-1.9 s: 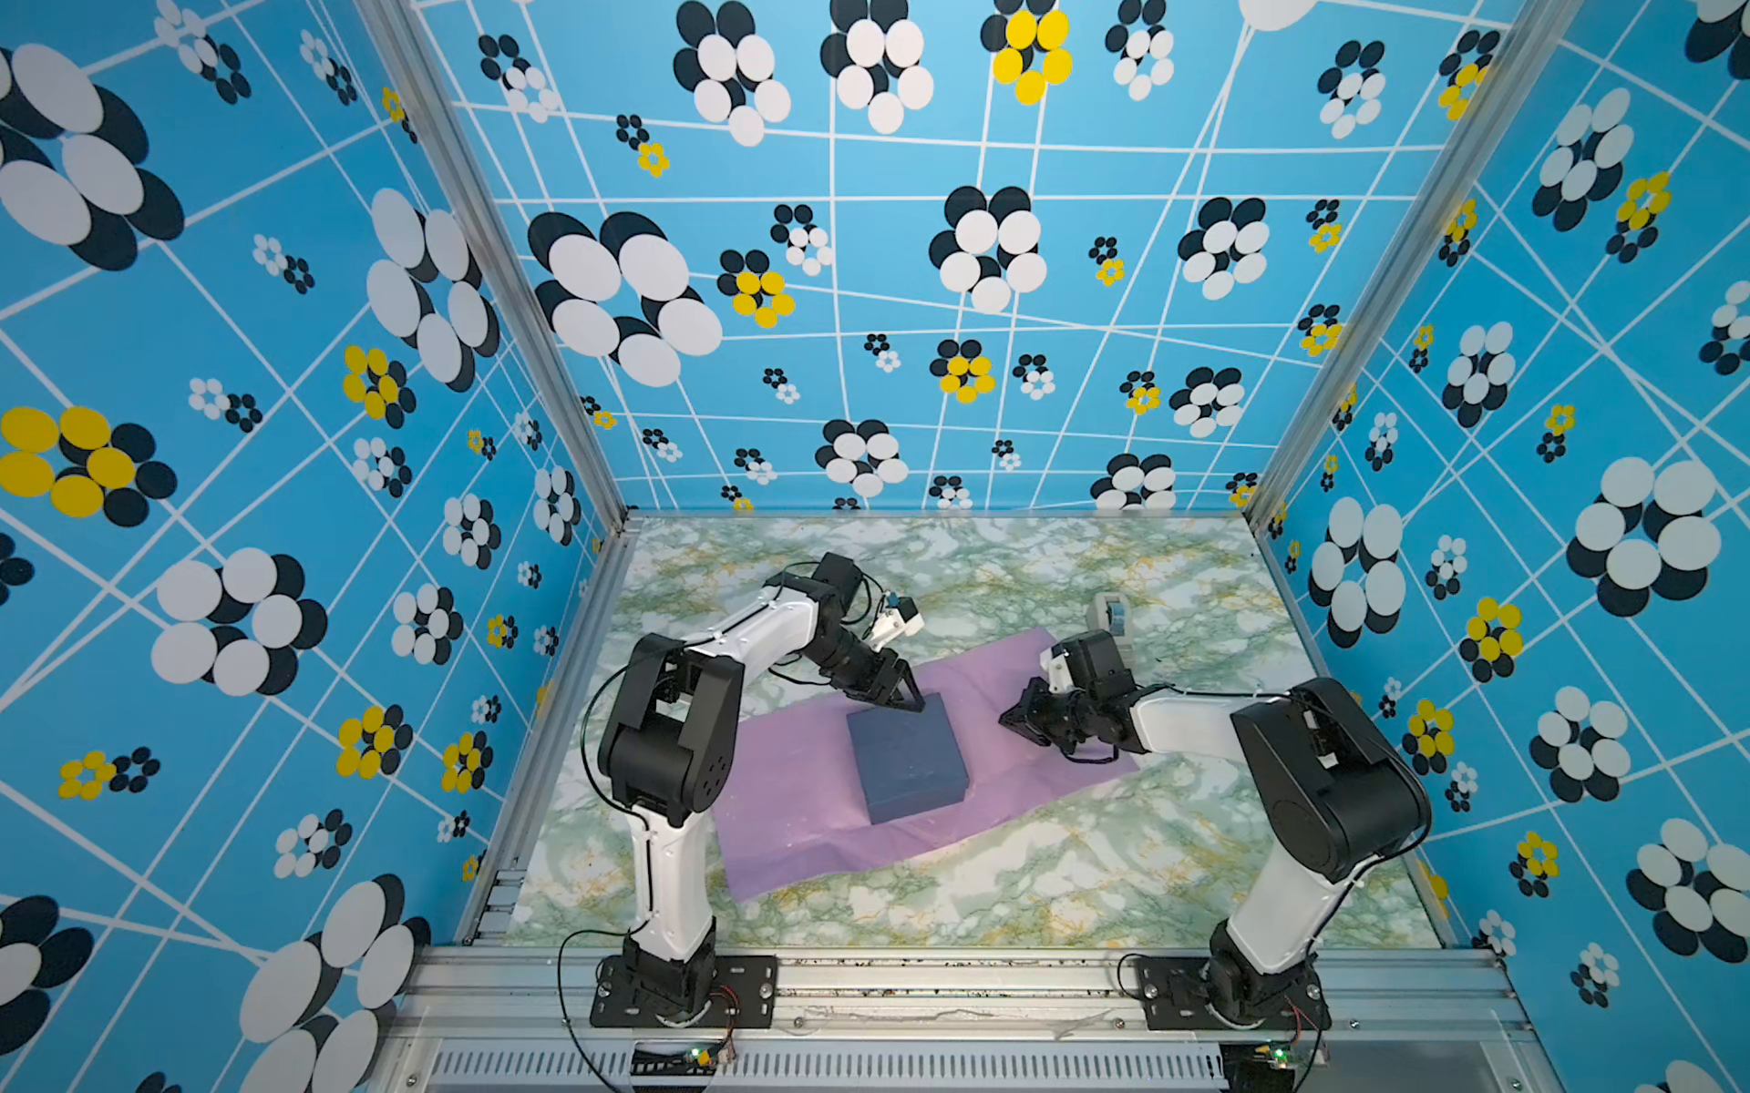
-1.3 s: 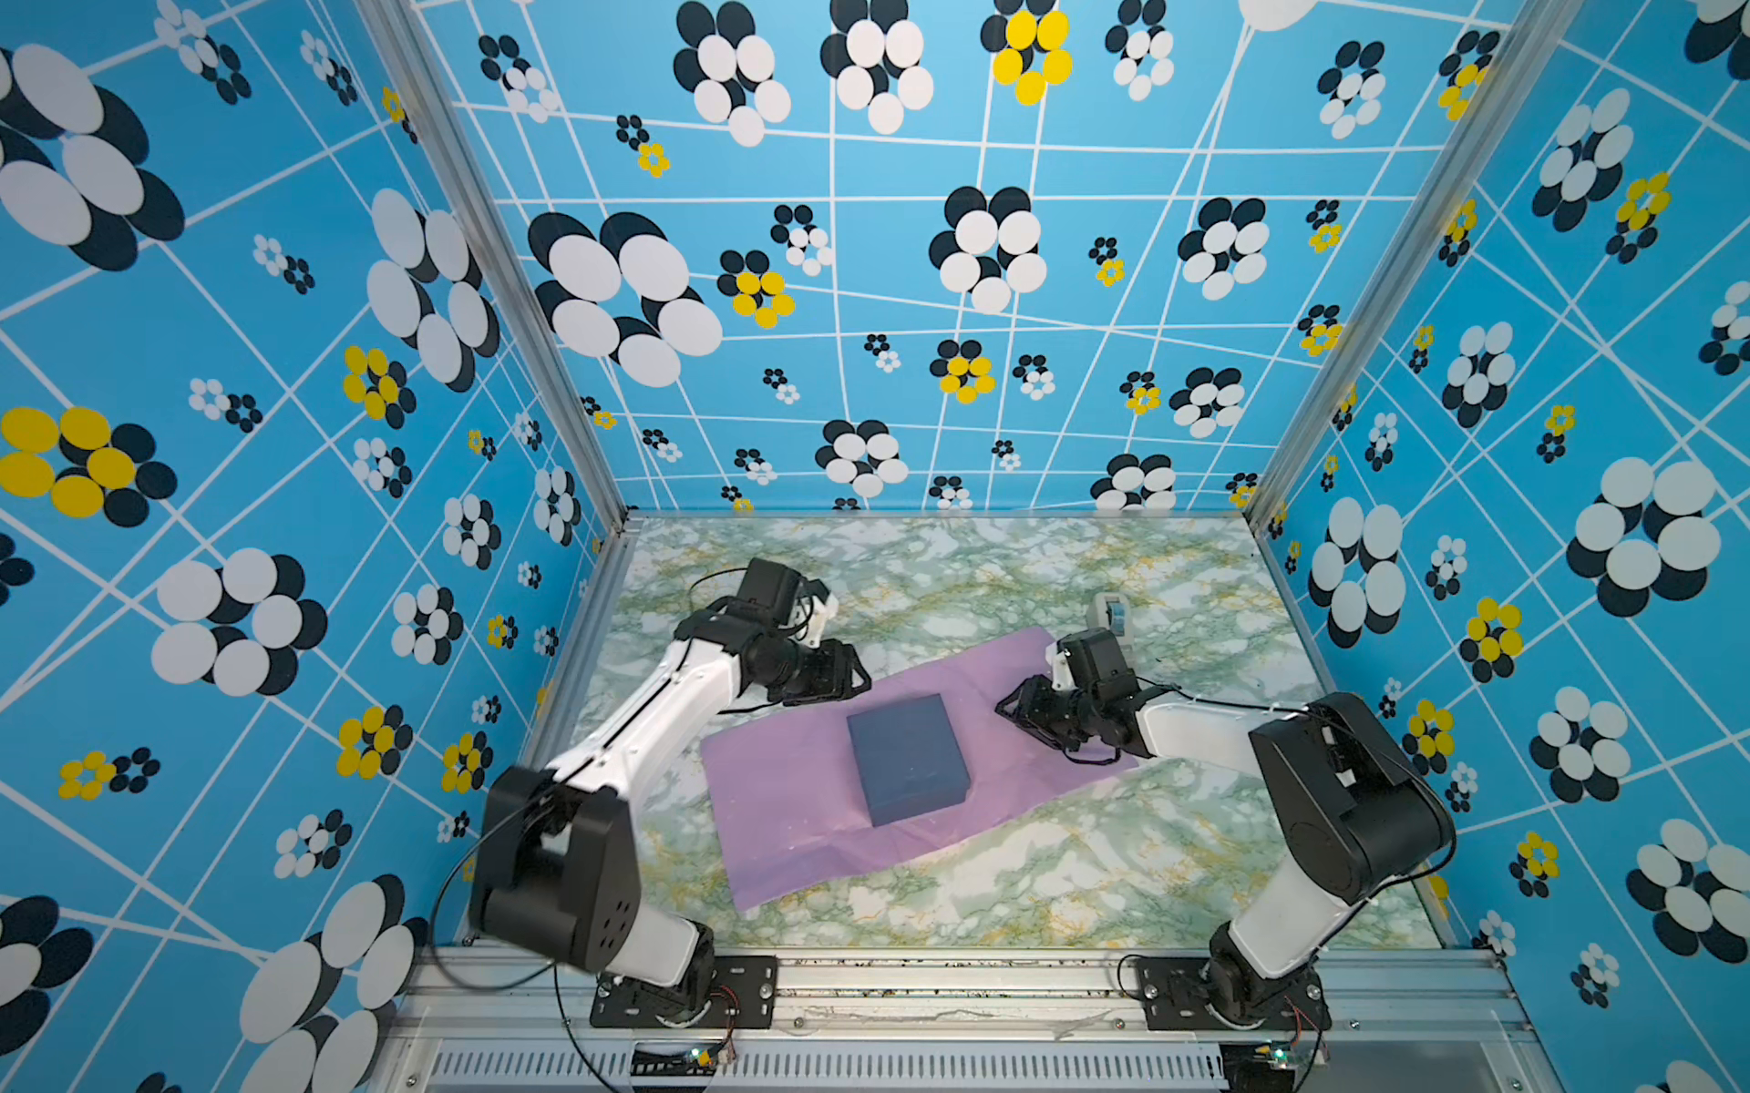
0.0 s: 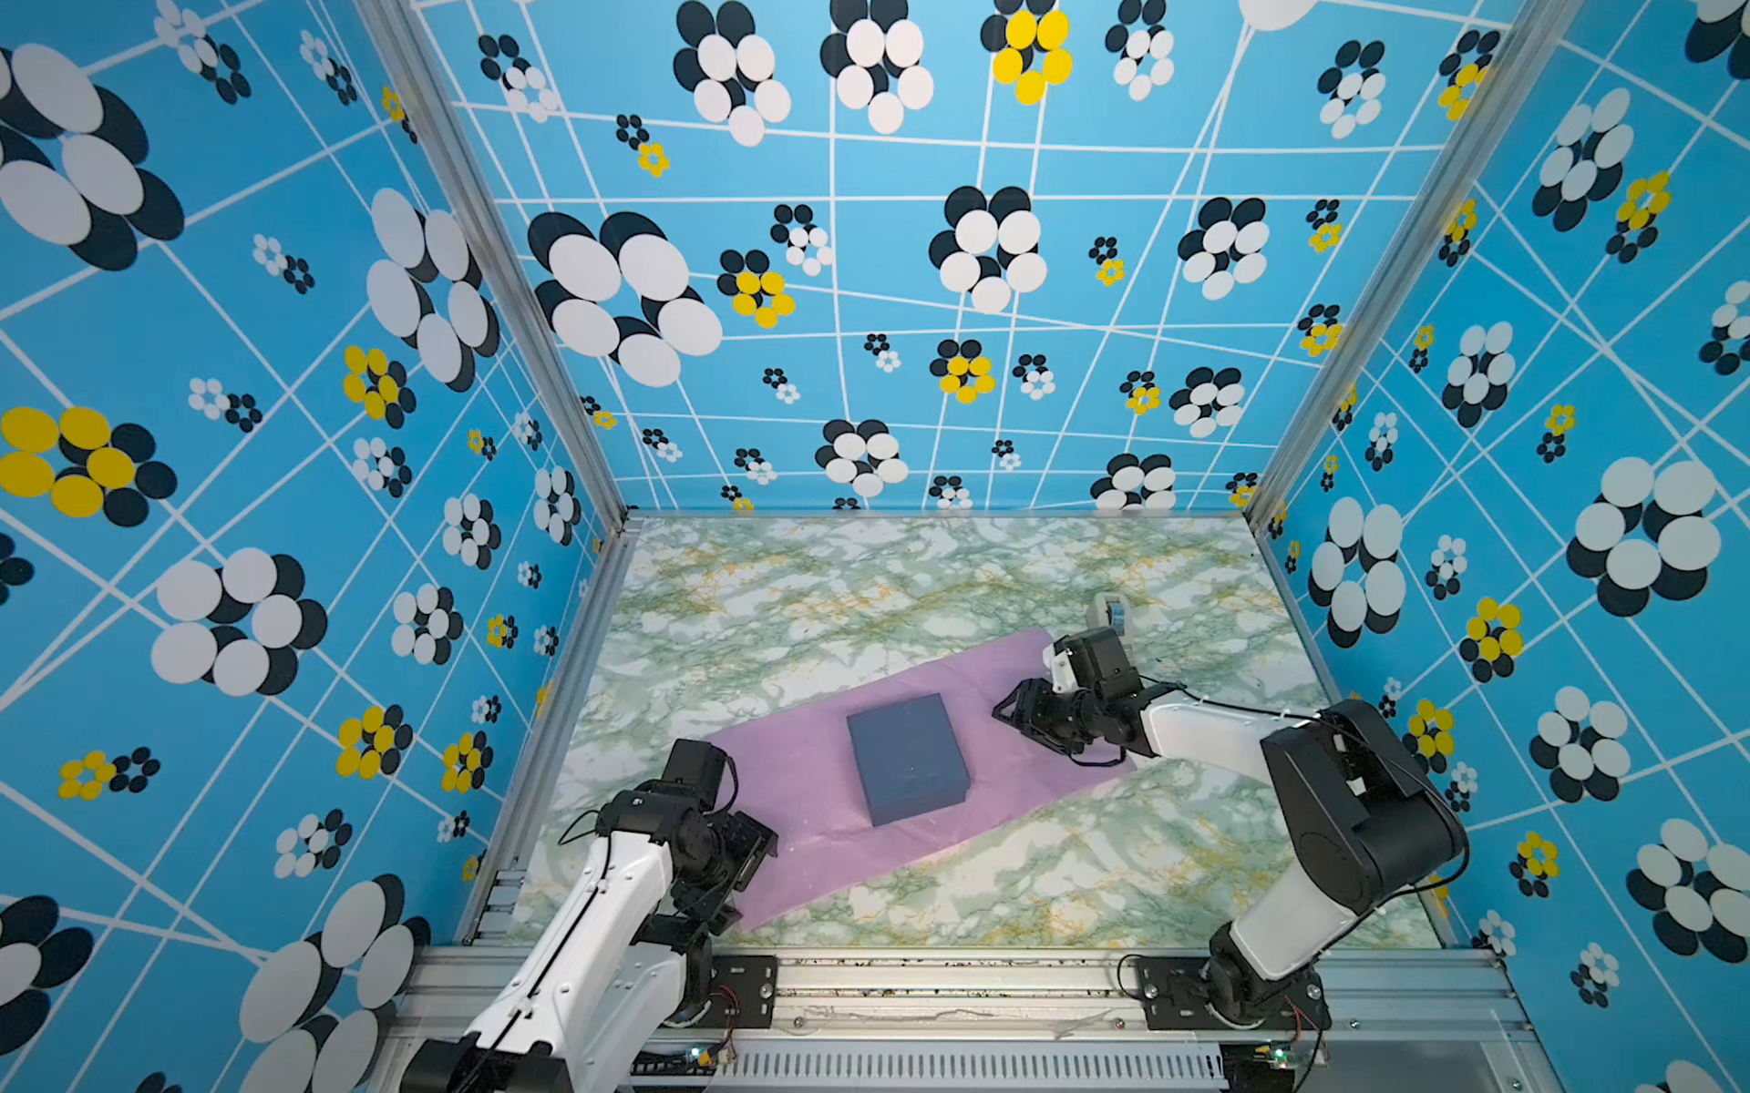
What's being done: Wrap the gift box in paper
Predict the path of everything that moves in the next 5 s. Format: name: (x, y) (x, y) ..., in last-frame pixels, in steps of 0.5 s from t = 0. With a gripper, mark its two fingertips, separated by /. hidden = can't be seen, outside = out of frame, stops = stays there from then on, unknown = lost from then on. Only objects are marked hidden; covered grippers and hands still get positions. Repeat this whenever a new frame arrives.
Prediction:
robot's left gripper: (740, 913)/(772, 857) (731, 838)/(765, 791) (728, 761)/(760, 720) (728, 708)/(765, 677) (827, 708)/(857, 683) (843, 717)/(870, 693) (844, 723)/(872, 702) (854, 735)/(881, 717) (860, 737)/(887, 720) stops
robot's right gripper: (994, 713)/(1021, 729) (1005, 720)/(1031, 740) (1023, 695)/(1049, 720) (1069, 733)/(1100, 760) (1077, 774)/(1109, 807) (1044, 717)/(1063, 744) (1068, 744)/(1070, 747) (1066, 757)/(1066, 758) (1082, 760)/(1083, 760) stops

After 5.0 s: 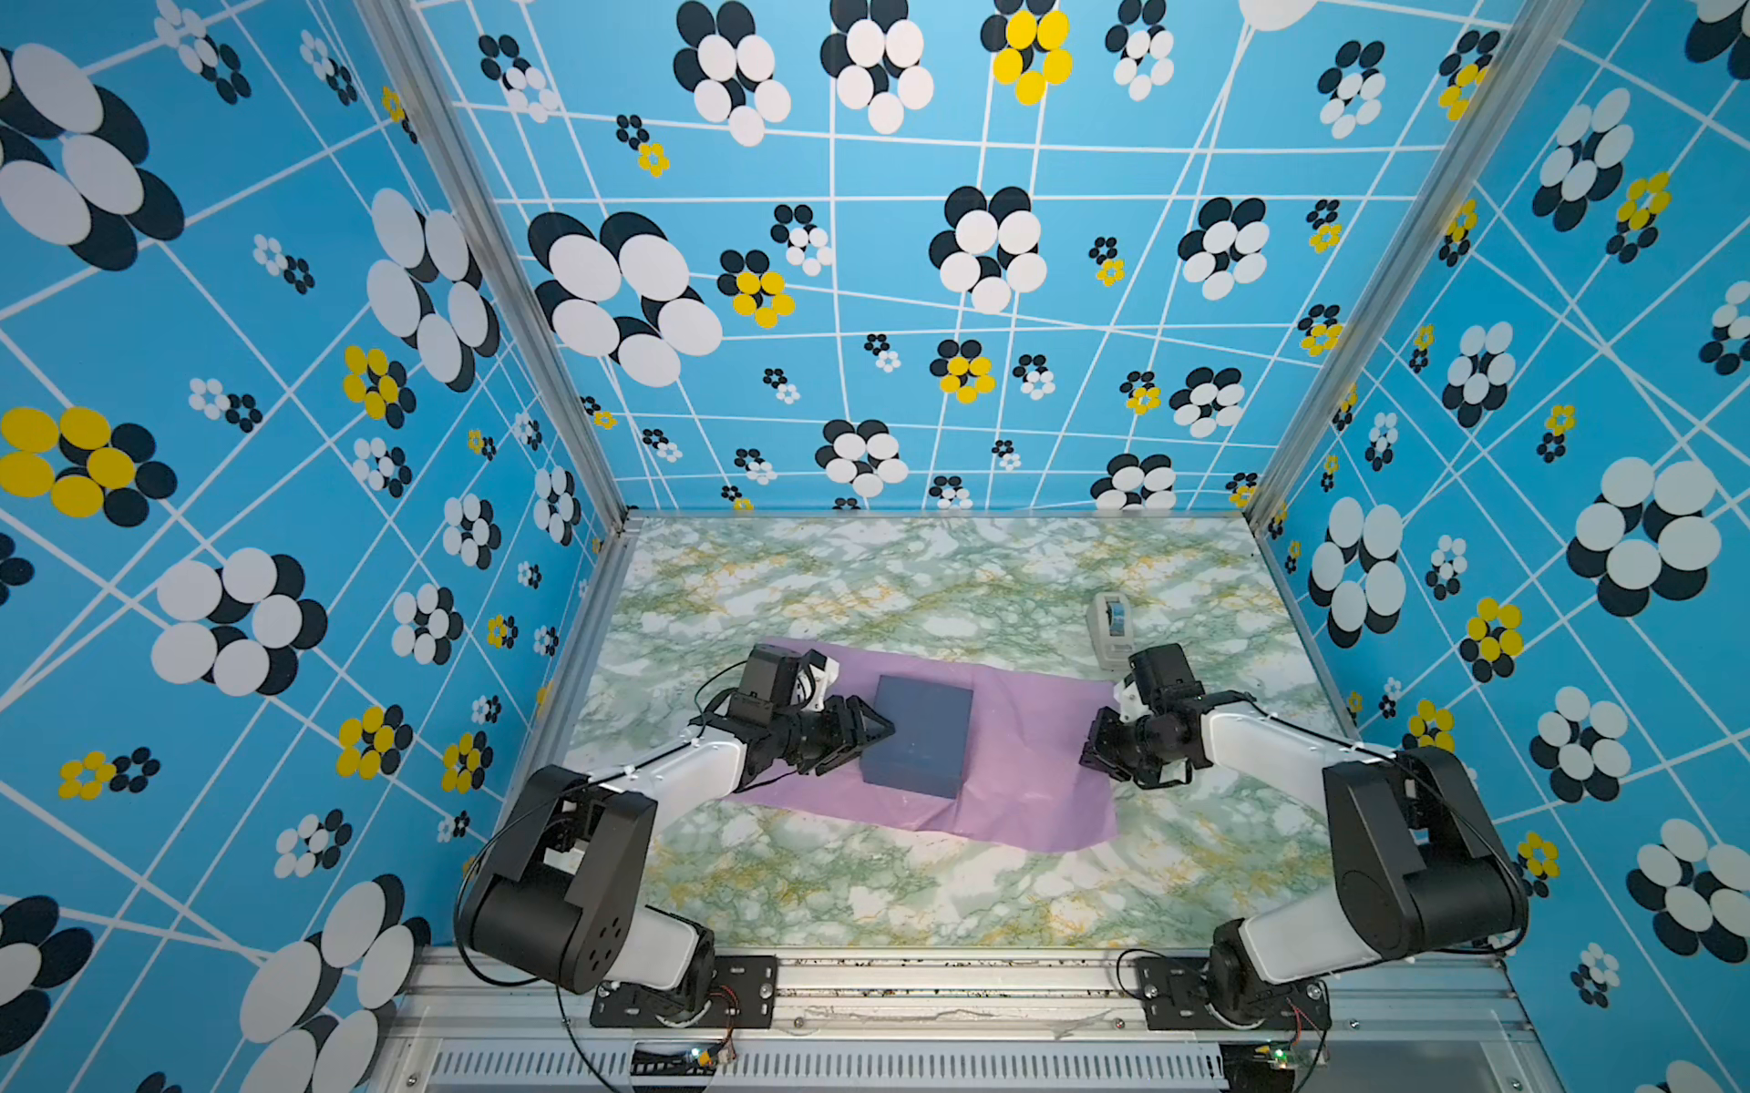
dark blue gift box: (916, 735) (919, 735) (948, 719) (954, 716) (952, 716) (951, 716) (951, 716) (950, 716) (949, 716) hidden hidden
purple and pink wrapping paper: (919, 746) (922, 741) (933, 722) (920, 721) (912, 724) (915, 723) (922, 721) (903, 721) stops
robot's left gripper: (867, 747)/(893, 729) (867, 746)/(894, 727) (855, 729)/(885, 712) (859, 725)/(888, 708) (869, 704)/(897, 687) (871, 701)/(899, 684) (870, 707)/(898, 690) (871, 700)/(900, 683) (873, 685)/(900, 668) (879, 677)/(906, 660) (894, 699)/(913, 690)
robot's right gripper: (1081, 761)/(1082, 761) (1082, 742)/(1082, 743) (1056, 660)/(1057, 660) (994, 684)/(995, 685) (948, 686)/(962, 694) (989, 697)/(1018, 705) (1035, 710)/(1040, 710) (974, 704)/(977, 705) (920, 706)/(934, 710) (904, 716)/(936, 726) (906, 716)/(931, 724)

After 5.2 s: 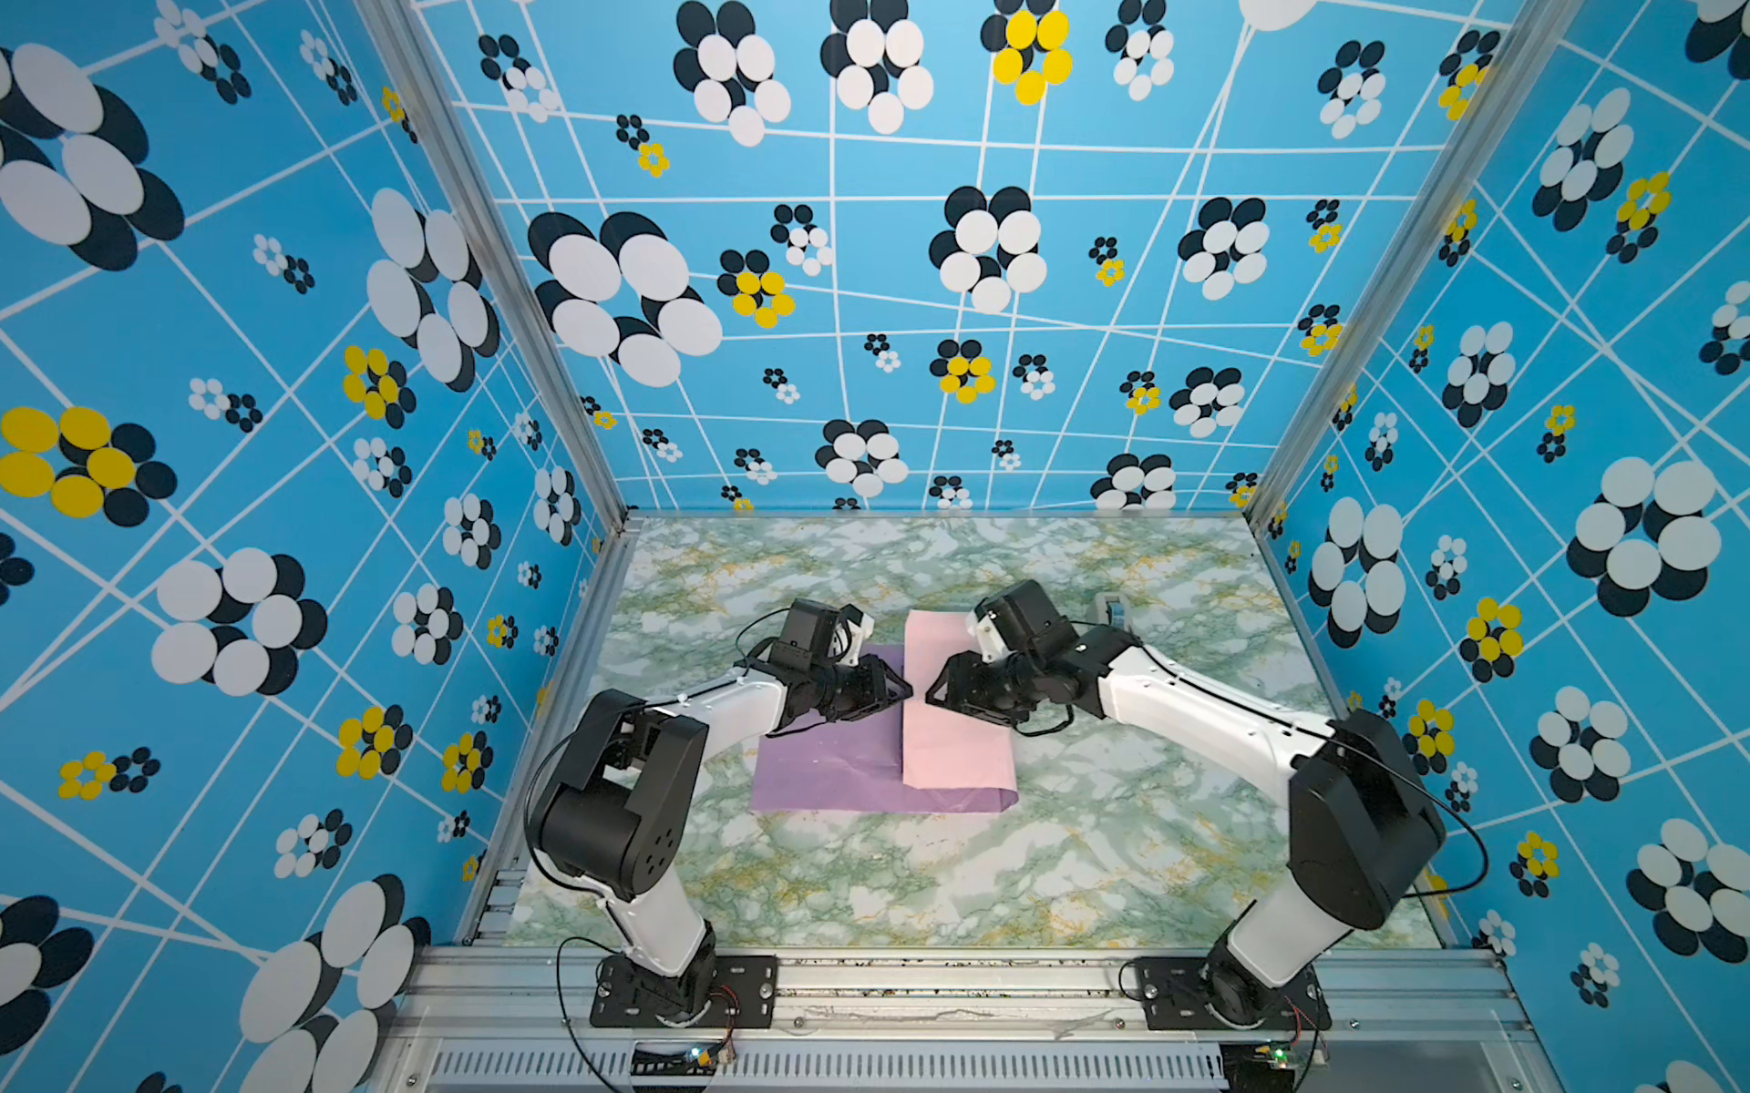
robot's left gripper: (897, 698)/(911, 692) (896, 698)/(911, 692) (893, 694)/(919, 681) (901, 707)/(914, 702) (902, 705)/(914, 700) (908, 704)/(922, 697) (879, 705)/(906, 688) (756, 800)/(787, 762) (784, 793)/(805, 761) (794, 749)/(816, 722) (803, 706)/(805, 705)
robot's right gripper: (928, 697)/(960, 707) (985, 711)/(1018, 722) (975, 716)/(1006, 725) (973, 712)/(1012, 724) (962, 719)/(994, 733) (971, 713)/(1010, 728) stops

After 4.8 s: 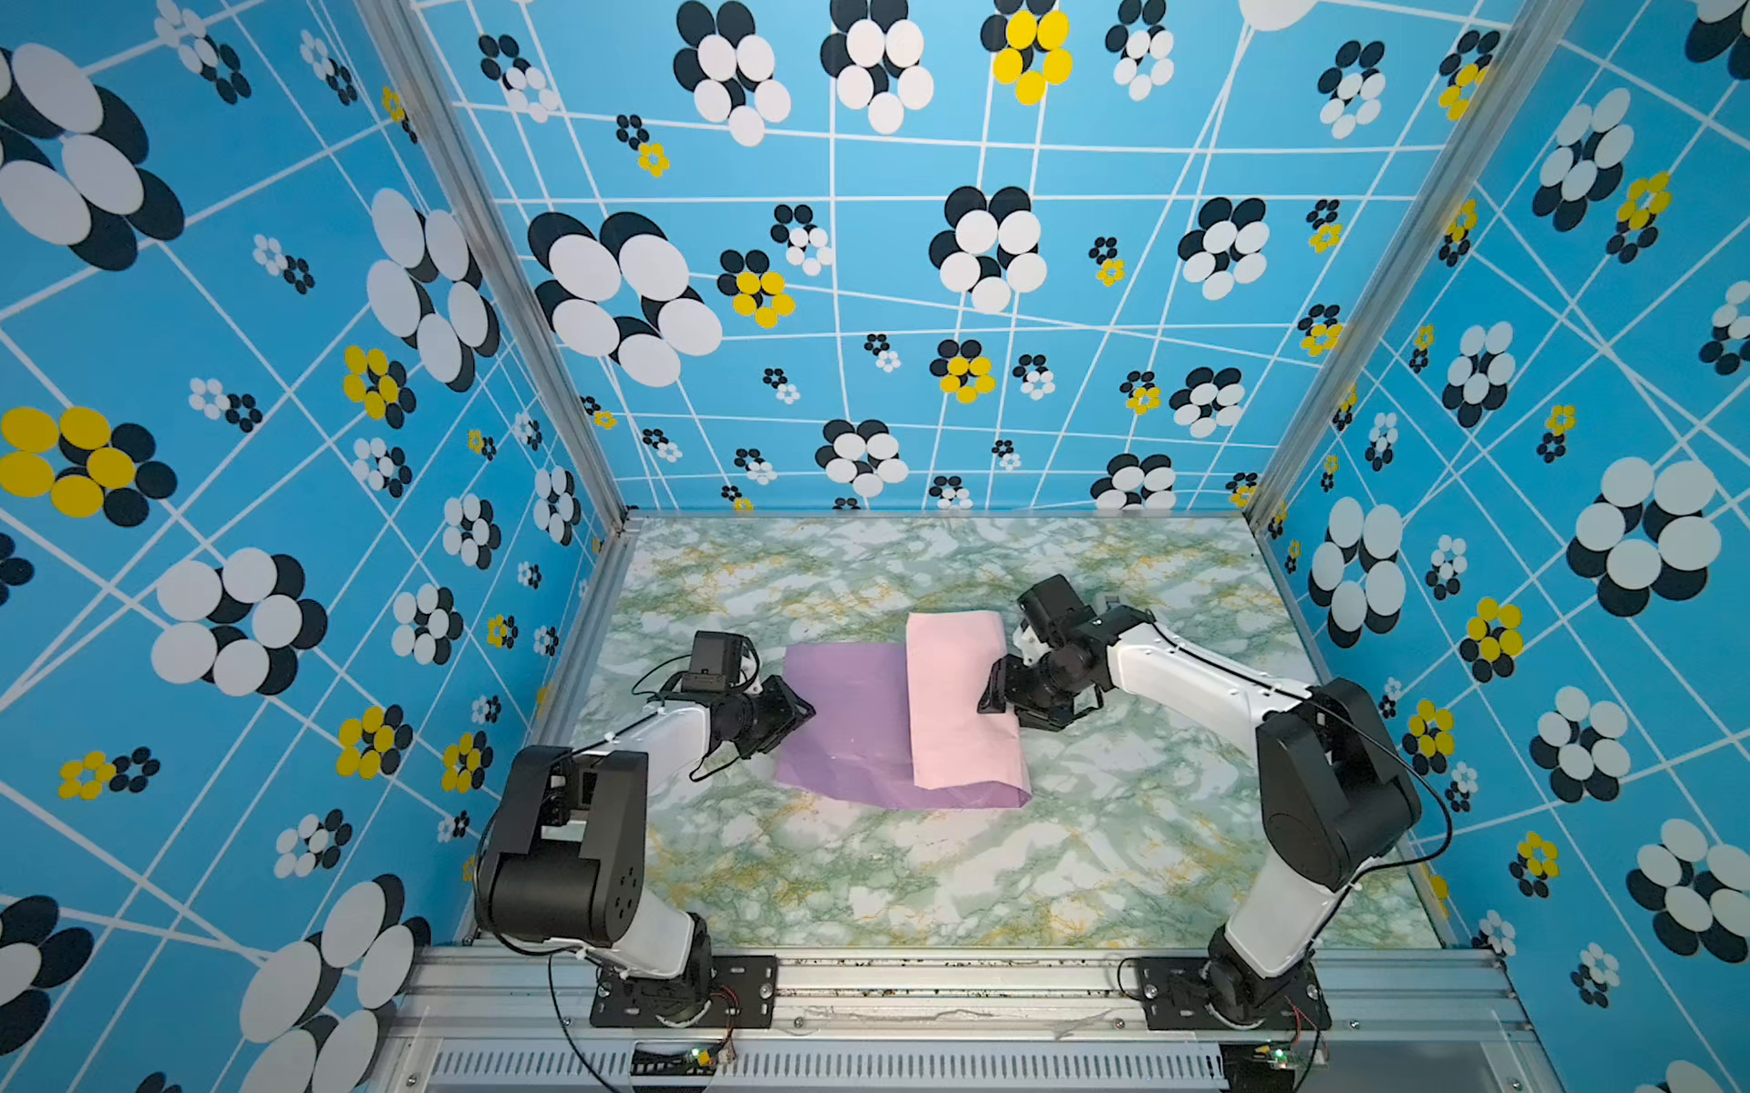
purple and pink wrapping paper: (902, 716) (926, 713) (948, 708) (958, 707) stops
robot's left gripper: (799, 724)/(813, 711) (831, 705)/(832, 705) (895, 682)/(895, 682) (956, 685)/(957, 685) (961, 709)/(962, 709) (961, 708)/(962, 708) (951, 701)/(983, 700) (868, 687)/(904, 669) (909, 697)/(938, 679) stops
robot's right gripper: (981, 709)/(1016, 722) (981, 709)/(1016, 722) (982, 709)/(1016, 721) (982, 708)/(1016, 721) (997, 670)/(1036, 691) (975, 652)/(1013, 671) (982, 668)/(1009, 679) (984, 668)/(1008, 678) (979, 666)/(1008, 679) (977, 657)/(1013, 677) (984, 681)/(1024, 696)

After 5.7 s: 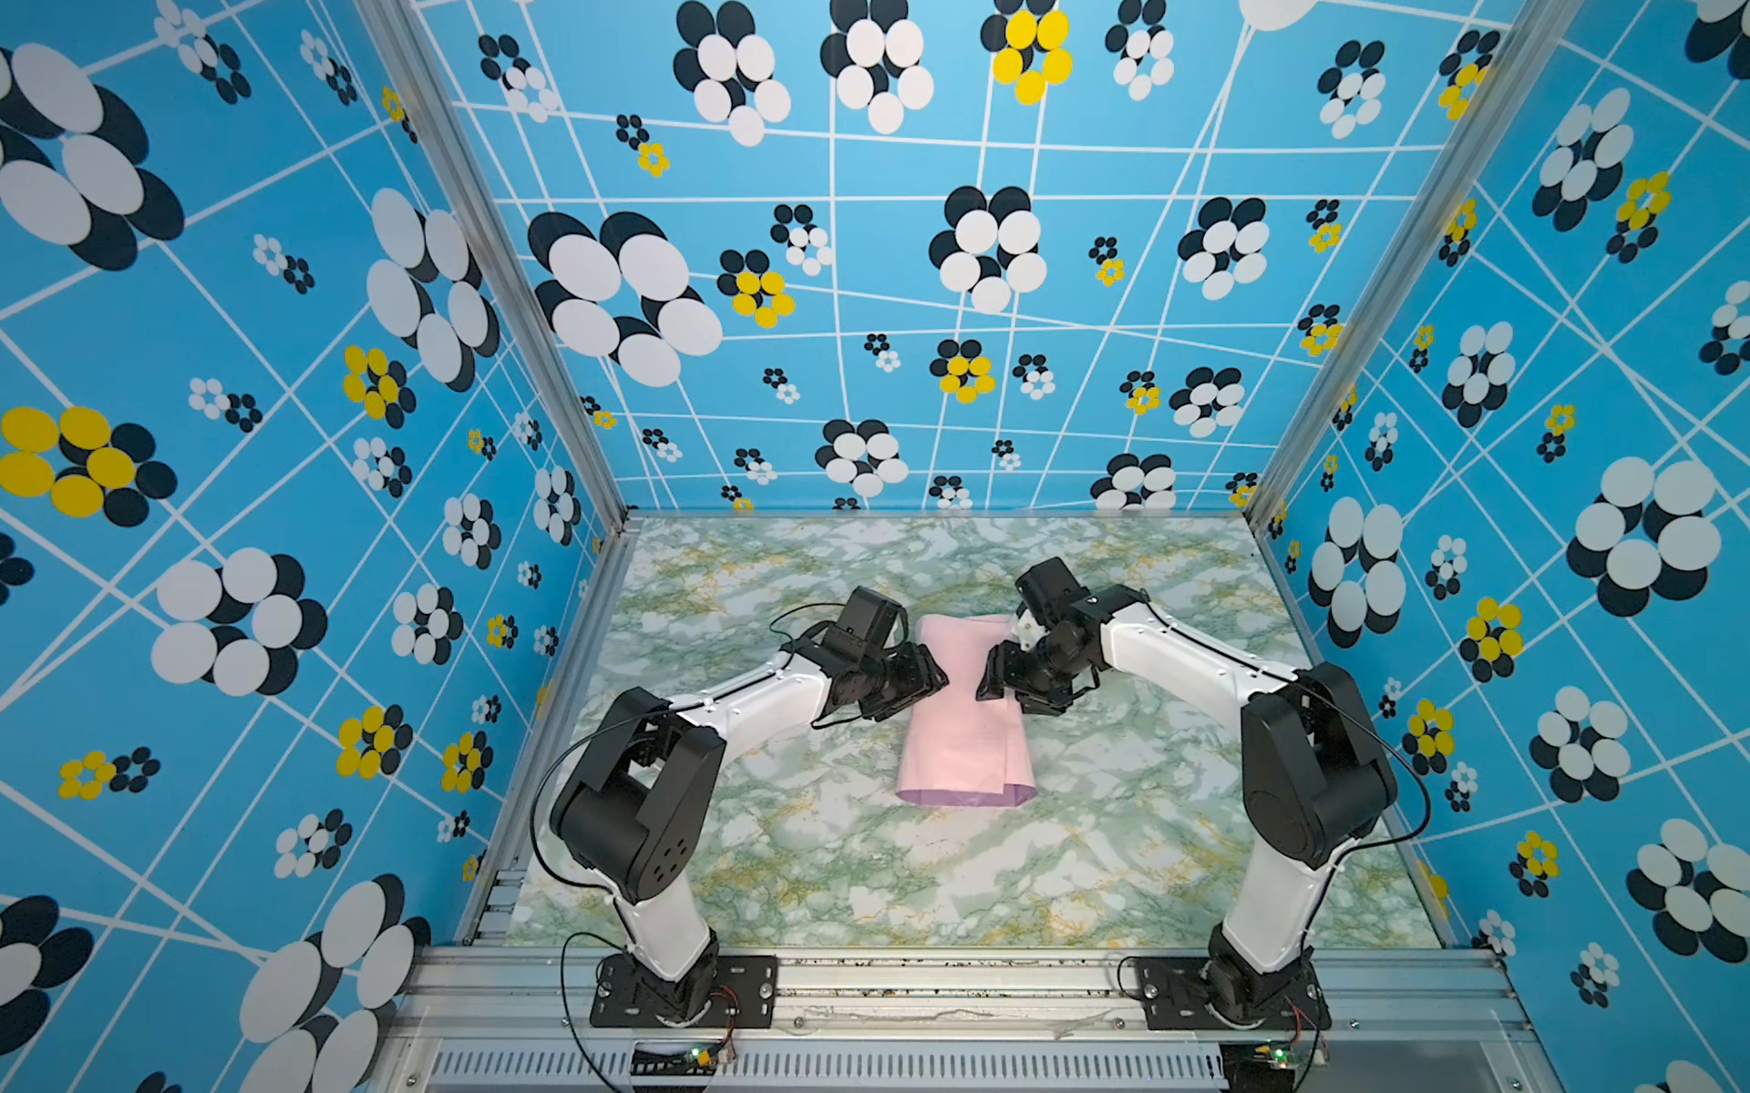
robot's left gripper: (915, 698)/(947, 680) (912, 696)/(948, 677) (901, 725)/(930, 708) (911, 717)/(936, 703) (910, 718)/(934, 705) (911, 714)/(936, 701) (909, 701)/(941, 686) (910, 703)/(931, 694) (911, 704)/(933, 695) (922, 663)/(939, 656) (957, 676)/(966, 673)

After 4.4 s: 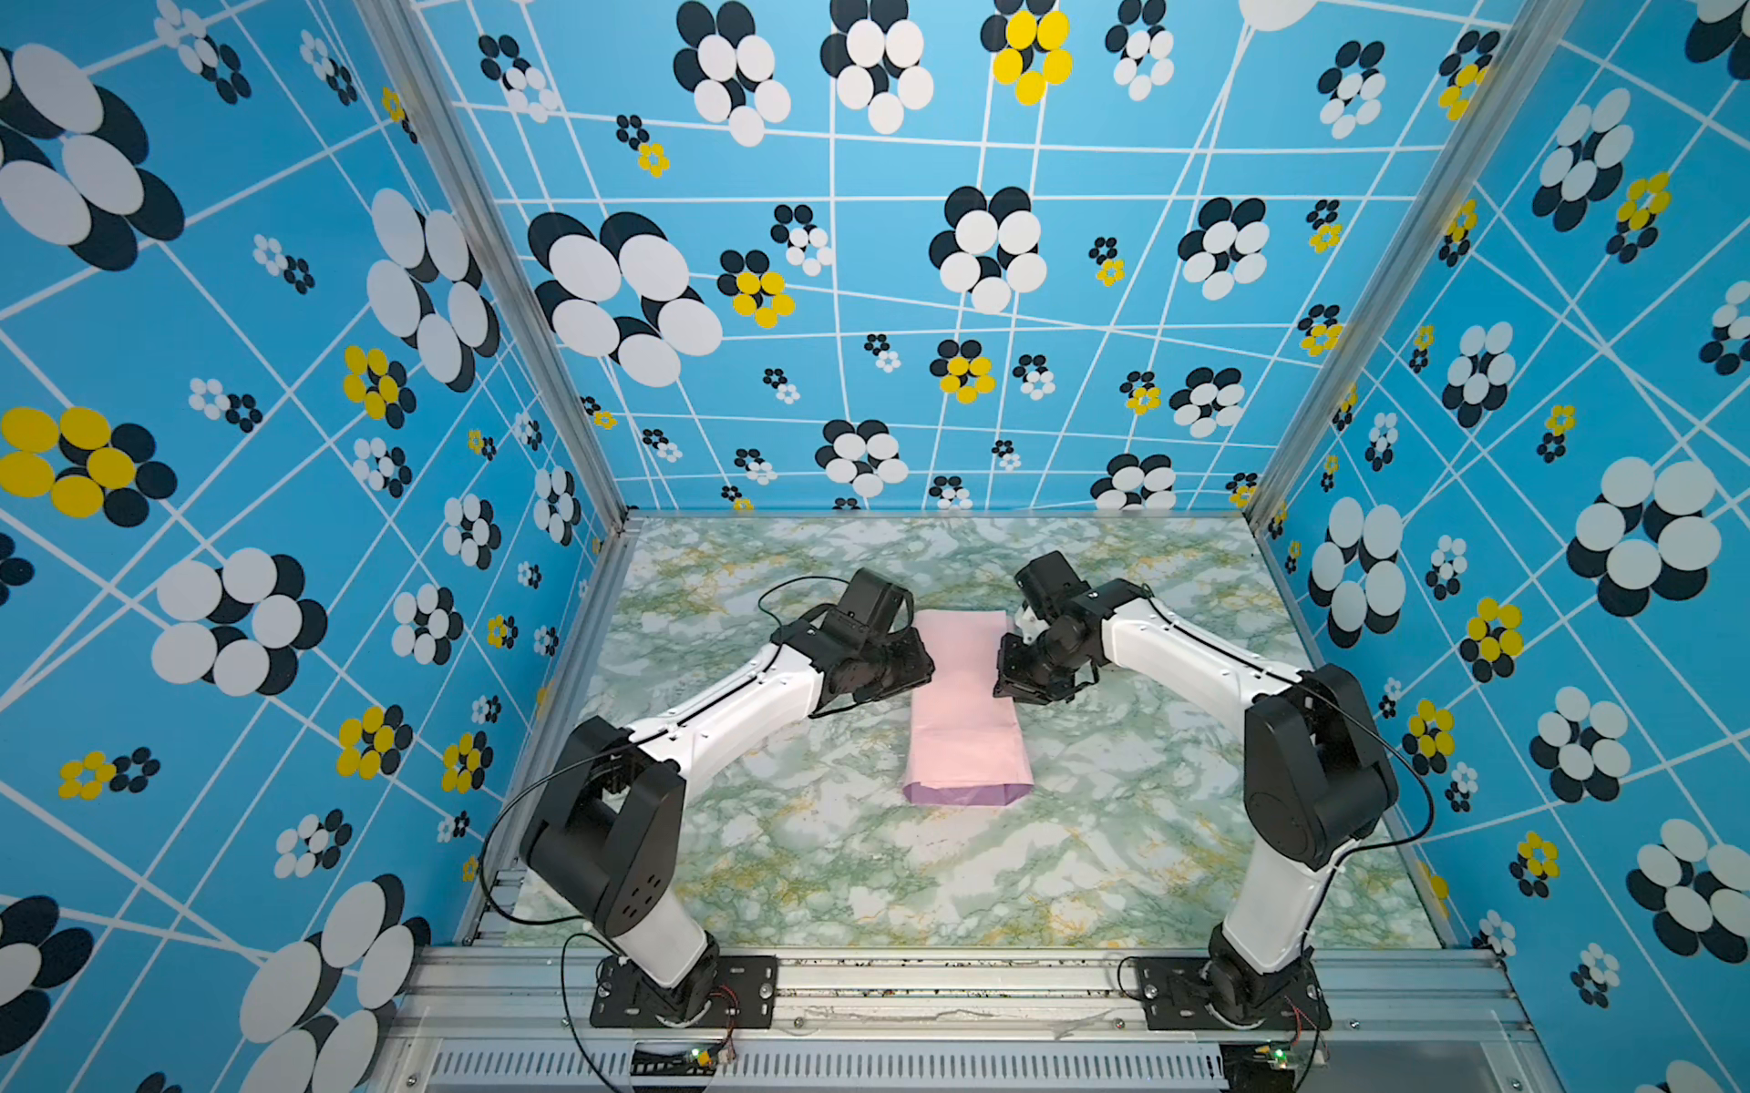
robot's left gripper: (909, 675)/(933, 667) (956, 672)/(965, 668) stops
robot's right gripper: (995, 693)/(1007, 697) (996, 693)/(1007, 696) (1000, 670)/(1029, 681) (1124, 612)/(1144, 626) (1127, 623)/(1139, 634) (1120, 624)/(1130, 635) (1113, 627)/(1123, 638) stops

